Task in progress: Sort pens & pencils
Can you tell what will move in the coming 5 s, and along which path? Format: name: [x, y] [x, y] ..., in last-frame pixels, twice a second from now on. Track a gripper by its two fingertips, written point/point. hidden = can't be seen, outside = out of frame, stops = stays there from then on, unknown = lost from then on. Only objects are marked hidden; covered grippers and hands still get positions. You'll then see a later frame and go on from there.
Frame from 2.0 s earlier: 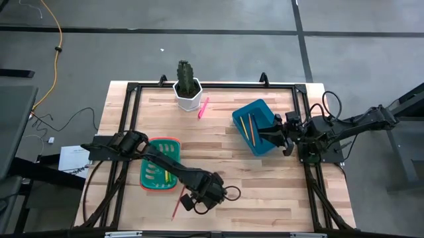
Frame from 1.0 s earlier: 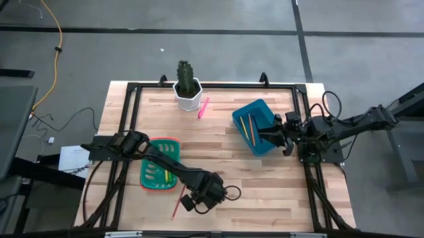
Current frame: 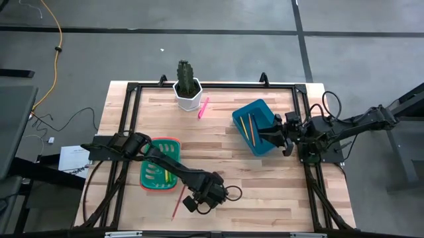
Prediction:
robot's left gripper: [207, 195]/[204, 197] [207, 194]/[204, 197] [207, 194]/[204, 196] [206, 194]/[205, 195] [205, 192]/[205, 193] [205, 191]/[204, 191] [209, 188]/[208, 189] [213, 185]/[212, 186] [210, 181]/[208, 182] [203, 178]/[202, 179] [189, 170]/[188, 172]

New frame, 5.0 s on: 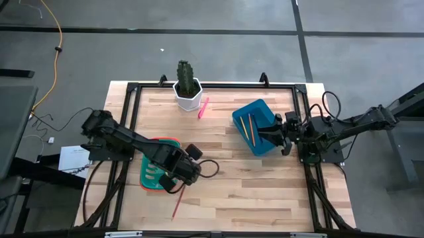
robot's left gripper: [189, 170]/[188, 172] [168, 163]/[167, 164] [160, 163]/[158, 164] [159, 159]/[155, 163] [168, 143]/[167, 149] [162, 154]/[162, 160] [148, 158]/[150, 164] [133, 159]/[135, 164] [132, 168]/[134, 173] [127, 194]/[128, 199] [148, 210]/[149, 214]
robot's right gripper: [258, 133]/[257, 130] [258, 131]/[257, 127] [258, 128]/[257, 125] [258, 126]/[258, 123] [257, 124]/[256, 121] [253, 132]/[252, 129] [243, 145]/[242, 142] [237, 145]/[236, 142] [236, 138]/[236, 135] [237, 146]/[236, 143] [238, 149]/[237, 145]

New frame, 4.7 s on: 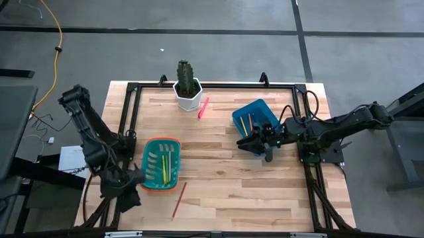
green basket with orange rim: [160, 164] [160, 164] [160, 164] [160, 159] [161, 146] [161, 135] stops
grey pen: [170, 167] [170, 167] [170, 167] [170, 161] [170, 149] [169, 139] stops
robot's left gripper: [138, 202]/[138, 206] [159, 209]/[159, 214] [163, 201]/[164, 204] [163, 192]/[163, 194] [163, 176]/[164, 179] [163, 162]/[164, 165] [166, 159]/[167, 162] [162, 180]/[162, 182] [164, 196]/[164, 198] [167, 209]/[168, 211] [177, 207]/[179, 209]
robot's right gripper: [238, 147]/[236, 143] [239, 151]/[237, 147] [240, 153]/[238, 150] [239, 149]/[237, 146] [238, 149]/[237, 145] [238, 148]/[237, 145] [239, 148]/[237, 145] [240, 151]/[238, 148] [242, 156]/[240, 152] [239, 151]/[238, 148] [240, 151]/[238, 147]

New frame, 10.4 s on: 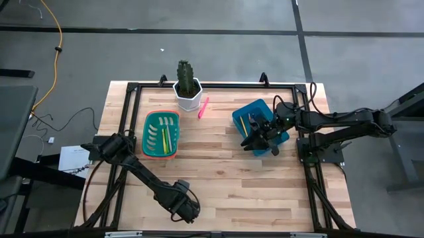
robot's left gripper: [179, 204]/[179, 204] [179, 204]/[179, 204] [179, 204]/[179, 204] [179, 204]/[179, 204] [176, 201]/[176, 202] [171, 190]/[172, 190] [174, 178]/[175, 178] [166, 154]/[167, 155] [161, 128]/[162, 128] [182, 118]/[182, 119] [199, 114]/[199, 115]
robot's right gripper: [243, 149]/[241, 146] [243, 149]/[241, 145] [243, 149]/[241, 145] [243, 149]/[241, 146] [243, 149]/[241, 145] [243, 149]/[241, 145] [243, 149]/[241, 145] [243, 149]/[241, 145] [242, 147]/[240, 144] [240, 137]/[238, 134] [241, 132]/[239, 129]

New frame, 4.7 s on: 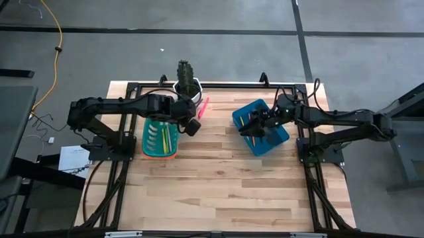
red pencil: hidden hidden hidden [226, 112] [231, 114] [233, 115] [233, 117] [234, 122] stops
robot's left gripper: [189, 117]/[189, 117] [207, 112]/[208, 112] [216, 113]/[217, 114] [223, 114]/[223, 115] [230, 119]/[230, 120] [232, 119]/[232, 119] [232, 121]/[232, 122] [233, 125]/[233, 126] [235, 126]/[235, 127] stops
robot's right gripper: [240, 134]/[238, 131] [242, 132]/[239, 129] [237, 117]/[236, 115] [237, 108]/[237, 105] [237, 111]/[236, 108] [237, 111]/[236, 108] [237, 111]/[236, 108] [238, 113]/[237, 110] stops

